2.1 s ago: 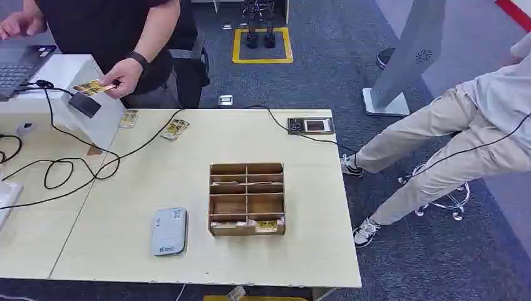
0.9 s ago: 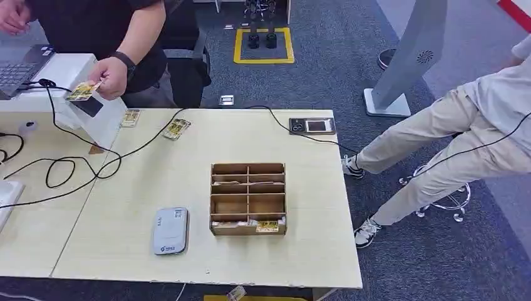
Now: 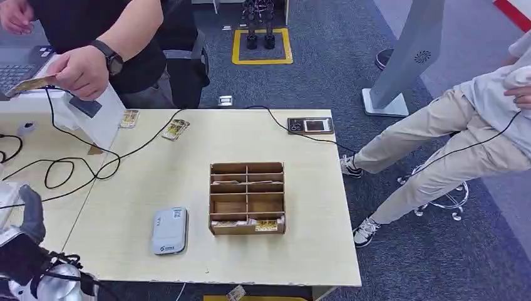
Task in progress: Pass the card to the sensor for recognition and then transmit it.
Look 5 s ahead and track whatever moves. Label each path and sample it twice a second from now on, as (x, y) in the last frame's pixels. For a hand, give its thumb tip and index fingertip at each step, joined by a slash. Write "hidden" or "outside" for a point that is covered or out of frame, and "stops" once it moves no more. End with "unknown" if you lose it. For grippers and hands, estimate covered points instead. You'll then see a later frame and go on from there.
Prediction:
yellow printed card: (33, 85) (104, 136) (82, 138) (100, 127) (108, 134) (97, 153) (87, 172) hidden hidden hidden hidden
grey card reader: (169, 231) (169, 231) (169, 231) (169, 231) (169, 231) (169, 231) (169, 231) (159, 226) (142, 215) stops
white handheld controller: (519, 78) (491, 83) (487, 91) (484, 93) (486, 96) (488, 128) (490, 159) (486, 170) (479, 168) (475, 160) (479, 150)
robot hand: (24, 187)/(0, 179) (105, 155)/(63, 116) (93, 141)/(34, 100) (103, 136)/(91, 126) (108, 133)/(103, 127) (103, 150)/(98, 143) (98, 167)/(93, 159) (93, 198)/(90, 191) (106, 223)/(103, 215) (120, 232)/(116, 225) (124, 232)/(120, 225)
standing person's left hand (as seen in image): (32, 24)/(27, 33) (31, 23)/(26, 32) (30, 25)/(24, 34) (30, 27)/(26, 35) (31, 25)/(27, 34) (32, 24)/(29, 32) (33, 22)/(32, 30) (48, 24)/(46, 32) (44, 26)/(43, 35) (51, 25)/(49, 34) (54, 24)/(51, 33)
standing person's right hand (as seen in image, with watch): (48, 74)/(54, 83) (107, 123)/(117, 121) (85, 125)/(95, 124) (96, 117)/(106, 119) (112, 127)/(119, 131) (144, 152)/(137, 159) (176, 176)/(155, 187) (149, 213)/(166, 216) (135, 195)/(156, 200) stops
seated person's hand: (521, 83)/(504, 92) (503, 81)/(489, 86) (499, 91)/(485, 95) (496, 92)/(483, 96) (499, 96)/(485, 101) (501, 126)/(487, 133) (503, 155)/(490, 165) (497, 166)/(482, 175) (492, 166)/(475, 173) (488, 158)/(469, 165) (491, 148)/(473, 155)

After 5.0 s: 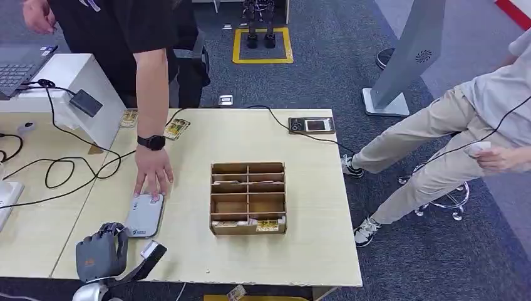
yellow printed card: hidden (102, 219) (102, 208) (105, 206) hidden (169, 222) (169, 221) (157, 215) (149, 193) (147, 180) hidden
grey card reader: (144, 215) (143, 215) (143, 215) (143, 215) (143, 215) (143, 215) (142, 215) (142, 215) (158, 212) (166, 212) (168, 212)
white handheld controller: (479, 150) (475, 132) (467, 134) (456, 129) (454, 129) (455, 131) (462, 117) (474, 91) (463, 103) (443, 119) (444, 124)
robot hand: (124, 232)/(120, 225) (105, 219)/(102, 212) (103, 208)/(100, 202) (125, 209)/(123, 203) (161, 216)/(159, 209) (174, 220)/(172, 213) (176, 221)/(173, 214) (158, 216)/(153, 209) (147, 192)/(139, 185) (144, 175)/(137, 172) (177, 193)/(169, 188)
standing person's right hand (as seen in image, with watch): (136, 195)/(155, 200) (134, 195)/(154, 200) (134, 195)/(154, 200) (135, 195)/(155, 200) (135, 195)/(155, 199) (135, 194)/(155, 199) (134, 194)/(154, 199) (134, 195)/(154, 198) (154, 183)/(171, 192) (161, 190)/(183, 194) (169, 180)/(180, 191)
seated person's hand: (491, 148)/(473, 155) (488, 131)/(466, 139) (478, 133)/(459, 140) (467, 128)/(448, 134) (464, 128)/(444, 134) (465, 129)/(445, 136) (473, 115)/(453, 122) (484, 92)/(462, 96) (475, 104)/(453, 108) (453, 116)/(434, 123) (454, 123)/(435, 129)

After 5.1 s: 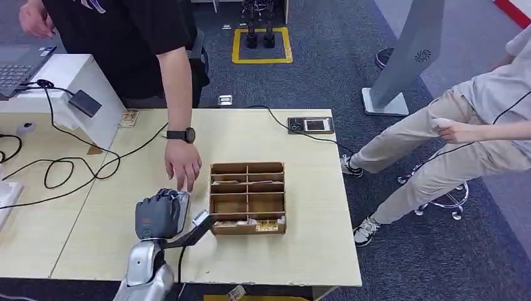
yellow printed card: hidden hidden hidden hidden (176, 183) (173, 173) (173, 166) (167, 152) (129, 120) stops
grey card reader: (168, 212) (163, 214) (153, 217) (149, 219) (149, 219) (149, 219) (149, 219) (149, 219) (149, 219) (153, 218) (156, 217)
white handheld controller: (445, 125) (443, 127) (444, 122) (451, 103) (458, 89) (457, 91) (463, 95) (474, 96) hidden hidden (521, 63)
robot hand: (183, 197)/(175, 191) (195, 208)/(192, 201) (199, 212)/(193, 204) (190, 201)/(181, 193) (180, 184)/(170, 177) (175, 172)/(163, 165) (173, 168)/(156, 157) (173, 166)/(140, 149) (159, 169)/(107, 156) (189, 204)/(148, 163) (219, 239)/(189, 169)
standing person's right hand (as seen in image, with watch): (170, 178)/(179, 190) (172, 181)/(181, 193) (173, 179)/(181, 191) (177, 182)/(186, 190) (180, 177)/(188, 182) (179, 169)/(184, 172) (178, 163)/(182, 166) (168, 147)/(171, 152) (121, 122)/(124, 128) (154, 140)/(163, 144) (187, 158)/(201, 160)
seated person's hand: (455, 124)/(436, 130) (454, 125)/(434, 131) (454, 117)/(437, 126) (460, 97)/(443, 109) (465, 82)/(447, 94) (465, 82)/(445, 97) (470, 86)/(450, 104) (490, 89)/(472, 105) (528, 86)/(523, 96) (524, 75)/(516, 85) (519, 64)/(510, 74)

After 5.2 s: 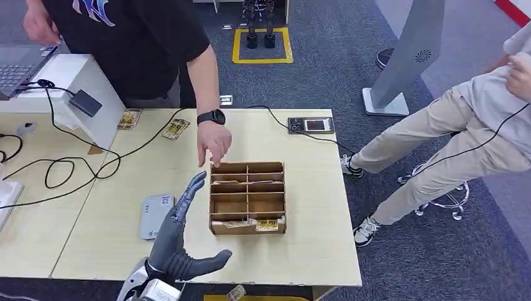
brown compartment organizer box: (247, 199) (239, 203) (231, 207) (230, 208) (230, 208) (230, 208) (230, 208) (230, 207) (230, 200) (230, 193) (231, 189)
white handheld controller: (521, 63) (506, 70) (492, 77) (486, 82) (489, 80) (517, 71) (523, 71) (521, 74) (506, 87) (492, 100) (482, 110)
robot hand: (231, 253)/(205, 172) (233, 245)/(220, 179) (236, 237)/(234, 186) (234, 231)/(235, 189) (236, 231)/(243, 193) (237, 233)/(238, 192) (216, 211)/(178, 169) (176, 187)/(121, 163) (194, 211)/(151, 172) (212, 235)/(181, 180) (215, 243)/(193, 186)
standing person's left hand (as seen in image): (59, 35)/(58, 44) (59, 33)/(58, 43) (58, 32)/(57, 41) (59, 29)/(57, 38) (64, 27)/(64, 36) (56, 28)/(55, 38) (49, 32)/(49, 42) (80, 24)/(80, 33) (78, 26)/(78, 34) (76, 27)/(75, 36) (75, 28)/(74, 37)
standing person's right hand (as seen in image, with watch): (201, 165)/(217, 166) (193, 162)/(209, 167) (186, 160)/(201, 168) (182, 145)/(192, 155) (183, 133)/(188, 141) (180, 125)/(185, 133) (176, 128)/(186, 134) (186, 165)/(202, 169) (188, 161)/(201, 163) (190, 157)/(200, 158) (193, 151)/(205, 154)
seated person's hand: (518, 59)/(508, 69) (508, 66)/(495, 73) (498, 73)/(482, 77) (492, 78)/(476, 81) (498, 79)/(480, 80) (519, 72)/(504, 78) (524, 74)/(508, 80) (521, 74)/(506, 82) (511, 87)/(494, 92) (500, 100)/(483, 103) (493, 110)/(474, 112)

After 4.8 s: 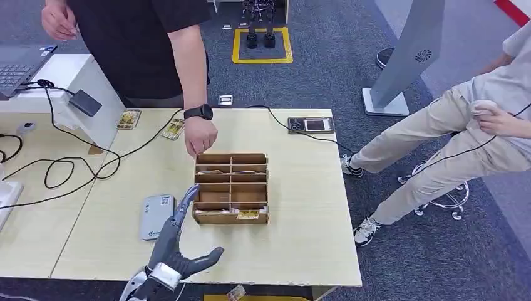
brown compartment organizer box: (231, 189) (231, 189) (231, 189) (227, 192) (222, 198) (222, 201) (222, 199) (224, 192) (231, 193) stops
white handheld controller: (484, 108) (480, 113) (477, 115) (478, 109) (478, 100) (475, 99) (474, 103) (473, 107) (460, 113) (458, 115) (456, 118)
robot hand: (222, 249)/(198, 185) (203, 233)/(185, 187) (187, 229)/(171, 189) (179, 230)/(162, 190) (187, 228)/(170, 188) (204, 225)/(191, 185) (212, 226)/(202, 187) (213, 229)/(206, 190) (217, 239)/(221, 202) (220, 235)/(224, 198) (222, 232)/(227, 193)
standing person's right hand (as seen in image, with watch): (192, 155)/(200, 155) (194, 146)/(213, 153) (201, 146)/(219, 156) (204, 150)/(216, 161) (198, 151)/(206, 163) (199, 155)/(202, 165) (206, 159)/(205, 166) (202, 156)/(206, 159) (210, 155)/(215, 161) (207, 148)/(218, 157) (204, 140)/(222, 152)
seated person's hand: (494, 107)/(475, 109) (491, 113)/(473, 116) (490, 116)/(471, 118) (488, 110)/(470, 111) (486, 100)/(468, 100) (483, 99)/(466, 99) (482, 102)/(465, 103) (480, 106)/(463, 106) (468, 110)/(452, 113) (467, 112)/(451, 115) (465, 115)/(449, 118)

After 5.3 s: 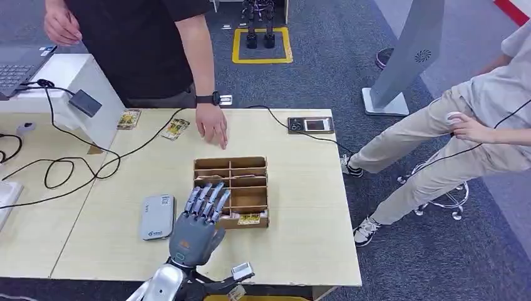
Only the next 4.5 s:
white handheld controller: (455, 119) (451, 124) (451, 124) (453, 123) (454, 121) (451, 126) stops
robot hand: (223, 230)/(229, 190) (223, 234)/(229, 195) (210, 230)/(208, 189) (207, 228)/(204, 188) (213, 230)/(213, 188) (219, 233)/(223, 194) (216, 232)/(217, 192) (208, 234)/(210, 195) (210, 225)/(213, 217) (209, 225)/(211, 217)
seated person's hand: (465, 116)/(448, 119) (461, 121)/(445, 124) (461, 121)/(445, 125) (463, 121)/(446, 124) (464, 119)/(447, 122) (460, 123)/(442, 128) stops

